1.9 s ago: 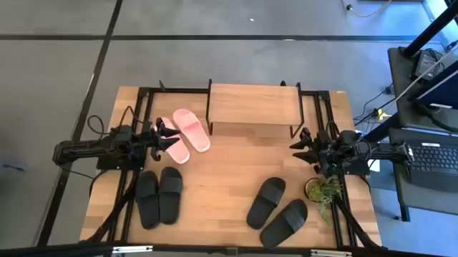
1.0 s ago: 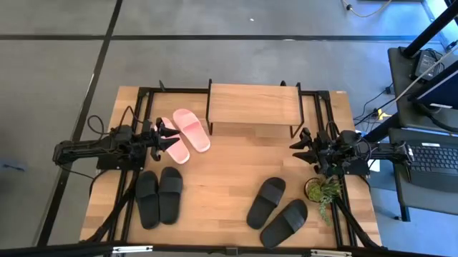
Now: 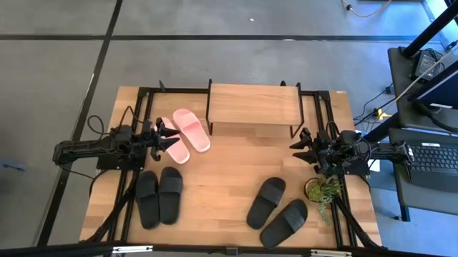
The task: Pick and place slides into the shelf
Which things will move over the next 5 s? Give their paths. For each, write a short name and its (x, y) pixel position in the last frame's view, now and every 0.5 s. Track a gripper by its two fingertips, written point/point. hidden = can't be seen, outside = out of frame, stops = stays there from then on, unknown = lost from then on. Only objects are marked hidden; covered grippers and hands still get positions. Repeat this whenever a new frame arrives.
robot's right gripper: (293, 154)/(290, 147) (293, 154)/(290, 147) (293, 154)/(290, 147) (293, 154)/(290, 147) (294, 153)/(291, 146) (293, 153)/(290, 147) (293, 153)/(291, 146) (292, 140)/(292, 133) (277, 139)/(278, 131) (275, 173)/(277, 166) (285, 210)/(289, 204)

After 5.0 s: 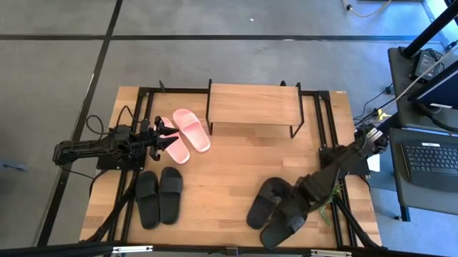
black slide sandal: (284, 223) (284, 223) (284, 223) (284, 223) (286, 220) (287, 217) (289, 214) (289, 212) (287, 212) (273, 205) (259, 175)
robot's right gripper: (285, 210)/(289, 204) (288, 222)/(293, 215) (281, 227)/(289, 216) (282, 229)/(289, 220) (290, 227)/(295, 220) (293, 221)/(298, 215) (298, 215)/(301, 211) (299, 212)/(300, 210) (298, 211)/(298, 210) (274, 194)/(274, 194) (258, 155)/(258, 155)

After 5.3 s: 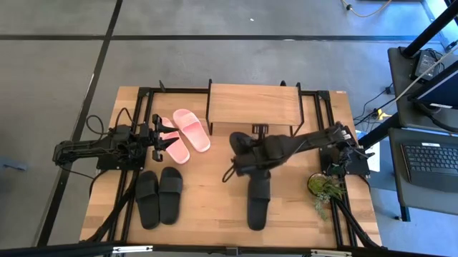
black slide sandal: (250, 157) (249, 121) (258, 98) (278, 98) (285, 101) (288, 101) (291, 103) stops
robot's right gripper: (252, 145)/(252, 145) (252, 107)/(252, 107) (262, 85)/(262, 85) (285, 88)/(285, 88) (292, 92)/(292, 92) (295, 92)/(295, 92) (295, 93)/(295, 93) (297, 98)/(297, 98) (295, 99)/(296, 97) stops

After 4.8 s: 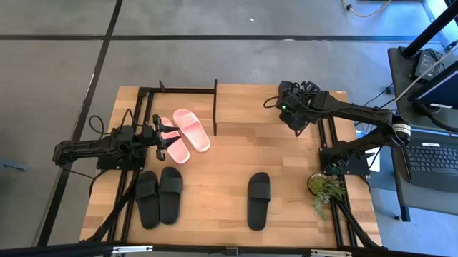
robot's right gripper: (293, 100)/(297, 95) (292, 100)/(297, 96) (292, 99)/(298, 96) (292, 99)/(298, 96) (292, 99)/(298, 96) (291, 101)/(297, 97) (291, 102)/(296, 97) (290, 104)/(298, 95) (288, 105)/(297, 96) (283, 111)/(292, 101) (263, 154)/(267, 142)

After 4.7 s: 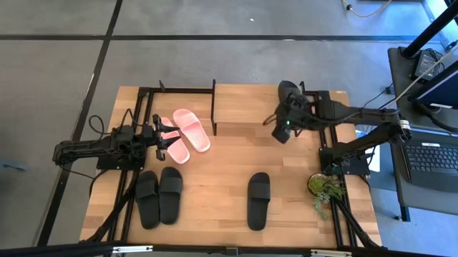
black slide sandal: (258, 201) (258, 201) (258, 201) (258, 201) (258, 201) (258, 200) (259, 185) (260, 167) (260, 149) (270, 113) (267, 105)
robot's right gripper: (276, 124)/(283, 113) (256, 176)/(257, 162) (253, 202)/(252, 189) (257, 204)/(258, 191) (262, 200)/(264, 187) (262, 197)/(264, 188) (263, 191)/(263, 191) (266, 179)/(266, 179) (264, 142)/(264, 142) (279, 101)/(279, 101) (270, 95)/(270, 94)

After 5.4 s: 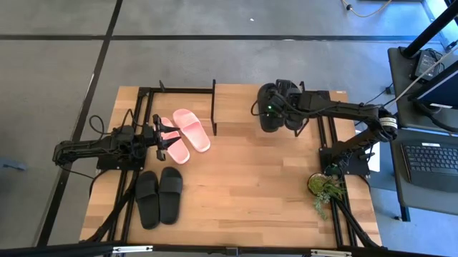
robot's right gripper: (273, 98)/(273, 98) (274, 98)/(274, 96) (275, 99)/(276, 97) (275, 100)/(276, 97) (275, 101)/(276, 95) (272, 108)/(273, 101) (270, 113)/(271, 106) (256, 130)/(259, 122) (249, 155)/(250, 146) (245, 172)/(245, 164) (248, 173)/(248, 165)

